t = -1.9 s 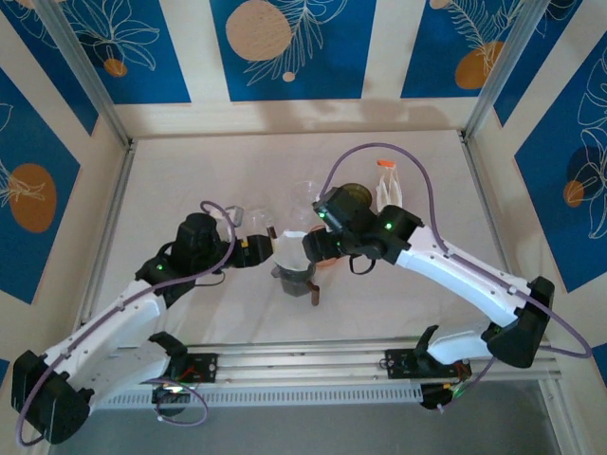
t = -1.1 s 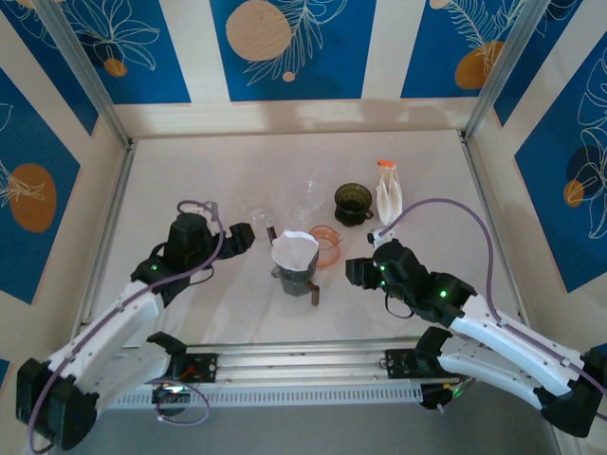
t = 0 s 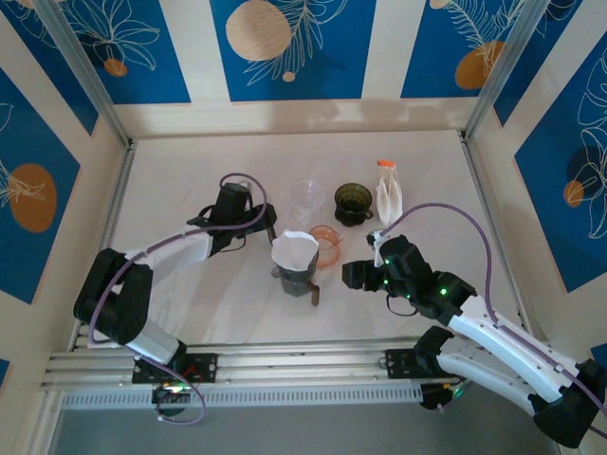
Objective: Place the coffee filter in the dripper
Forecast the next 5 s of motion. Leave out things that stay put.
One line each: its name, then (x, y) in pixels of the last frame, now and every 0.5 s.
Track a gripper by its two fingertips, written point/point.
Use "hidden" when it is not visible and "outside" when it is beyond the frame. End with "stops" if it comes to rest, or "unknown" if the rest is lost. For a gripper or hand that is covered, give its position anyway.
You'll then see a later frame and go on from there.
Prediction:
clear glass server with wooden handle: (259, 219) (253, 217) (242, 223) (231, 233) (219, 244) (210, 253) (206, 256) (205, 258) (220, 260) (244, 263) (269, 266)
grey glass server with wooden handle: (297, 279) (297, 279) (297, 279) (296, 278) (295, 277) (292, 272) (279, 248) (270, 224) (267, 214) stops
grey dripper: (294, 260) (294, 260) (294, 260) (294, 259) (293, 258) (290, 252) (276, 224) (265, 200) (262, 190) stops
white paper coffee filter: (294, 250) (294, 250) (294, 250) (294, 249) (293, 248) (290, 242) (276, 214) (265, 191) (262, 183) stops
robot's left gripper: (253, 218)/(270, 213) (255, 216)/(264, 213) (244, 221)/(250, 218) (221, 241)/(226, 238) (217, 248)/(222, 245) (212, 252)/(217, 248) (208, 256)/(213, 253) (207, 258)/(212, 255) (208, 259)/(213, 256) (213, 258)/(218, 255) (248, 271)/(253, 270)
robot's right gripper: (349, 264)/(371, 262) (350, 263)/(371, 261) (347, 277)/(367, 273) (323, 300)/(340, 292) (317, 298)/(329, 292) (310, 294)/(318, 290) (294, 272)/(301, 269) (274, 249)/(281, 246) (263, 235)/(274, 231) (259, 259)/(274, 251) (297, 245)/(315, 239)

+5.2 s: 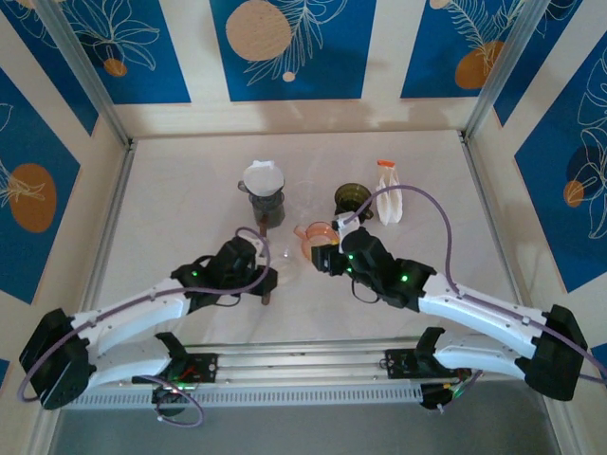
clear glass server with wooden handle: (279, 267) (300, 275) stops
clear dripper: (306, 199) (306, 199) (306, 199) (306, 199) (306, 199) (305, 199) (304, 199) (302, 213) (301, 230) (299, 247) (302, 253)
robot's left gripper: (268, 276)/(274, 277) (290, 285)/(295, 288) (280, 283)/(301, 294) (253, 247)/(285, 259) (227, 262)/(260, 269) (222, 261)/(255, 267) (217, 261)/(251, 267) (213, 261)/(247, 266) (212, 259)/(246, 265) stops
robot's right gripper: (320, 243)/(338, 239) (340, 246)/(360, 246) (341, 240)/(362, 241) (335, 214)/(353, 216) (321, 196)/(334, 199) (320, 196)/(330, 199) (322, 194)/(324, 195) (335, 179)/(336, 180) (353, 185)/(354, 185) (323, 239)/(324, 239) (324, 243)/(325, 243)

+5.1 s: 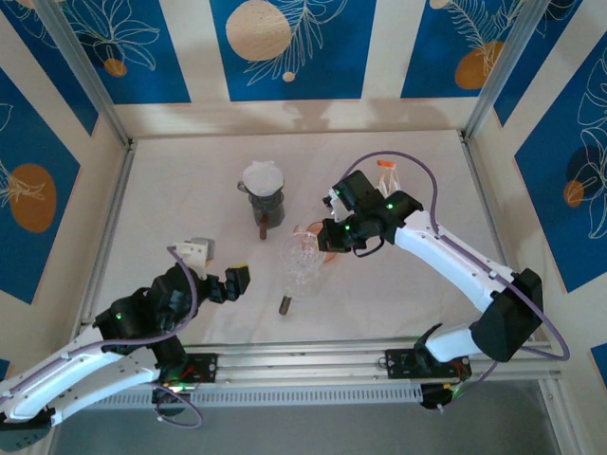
robot's right gripper: (325, 244)/(326, 244) (324, 244)/(327, 244) (324, 238)/(344, 238) (377, 202)/(389, 205) (391, 186)/(397, 188) (390, 185)/(396, 186) (385, 178)/(392, 178) stops

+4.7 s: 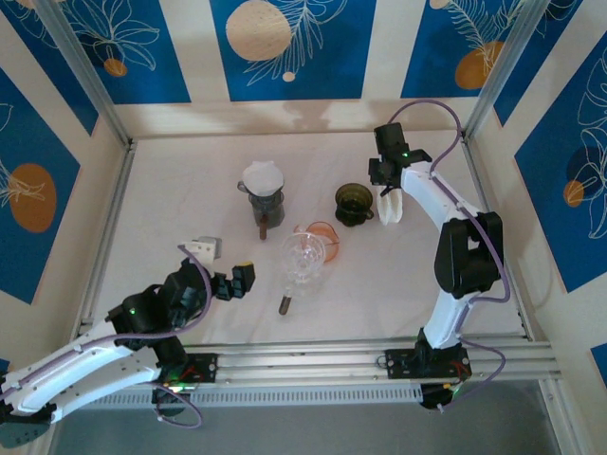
white paper coffee filter: (387, 199) (387, 199) (387, 199) (387, 199) (382, 192) (367, 199) (326, 240) (314, 253) (307, 251) stops
robot's left gripper: (211, 258)/(246, 263) (211, 258)/(245, 263) (211, 258)/(245, 263) (211, 258)/(245, 263) (211, 258)/(245, 263) (210, 258)/(245, 263) (208, 253)/(243, 259) (208, 253)/(243, 259) (228, 250)/(260, 260) (268, 235)/(289, 241) (278, 238)/(294, 243)
robot's right gripper: (387, 173)/(394, 173) (389, 178)/(396, 178) (389, 181)/(395, 181) (392, 182)/(392, 182) (394, 169)/(395, 169) (381, 171)/(382, 171) (341, 215)/(342, 215) (321, 222)/(322, 222) (320, 223)/(321, 223) (316, 220)/(317, 220) (313, 219)/(314, 219)

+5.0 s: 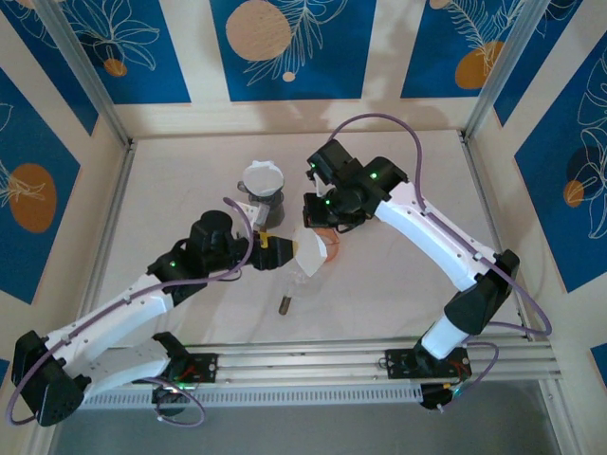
white paper coffee filter: (308, 249) (292, 248) (292, 248) (294, 249) (297, 249) stops
robot's left gripper: (278, 238)/(294, 242) (276, 245)/(292, 248) (261, 244)/(278, 247) (257, 245)/(278, 248) (262, 243)/(283, 246) (265, 246)/(284, 248) stops
robot's right gripper: (313, 219)/(314, 219) (310, 223)/(327, 219) (300, 234)/(315, 229) (312, 233)/(313, 233) (316, 235)/(317, 234) (318, 235)/(319, 235) (317, 237)/(324, 234) (320, 233)/(340, 225) (318, 238)/(340, 230) (308, 242)/(335, 232) (307, 249)/(333, 239)

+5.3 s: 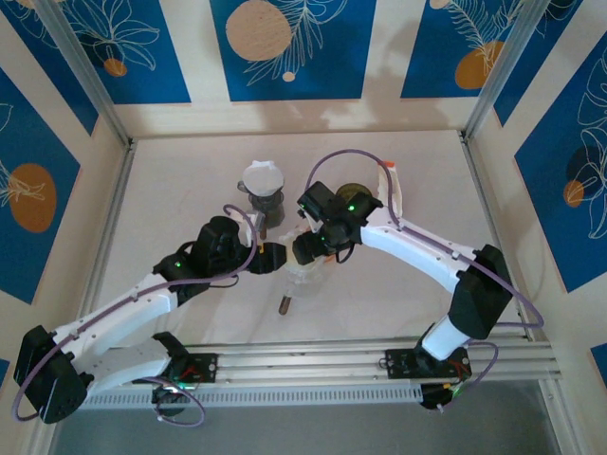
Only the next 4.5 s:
robot's left gripper: (266, 247)/(284, 249) (264, 245)/(282, 247) (265, 245)/(284, 247) (266, 247)/(283, 249) (265, 249)/(282, 251) (265, 249)/(282, 251) (265, 249)/(282, 251) (263, 248)/(283, 250) (252, 234)/(277, 237) (228, 245)/(255, 248)
robot's right gripper: (307, 252)/(332, 241) (307, 254)/(332, 244) (307, 255)/(331, 244) (307, 255)/(332, 243) (307, 251)/(332, 239) (323, 243)/(350, 234) (323, 237)/(350, 228) (339, 226)/(364, 222) (351, 260)/(368, 260) (336, 279)/(344, 280)

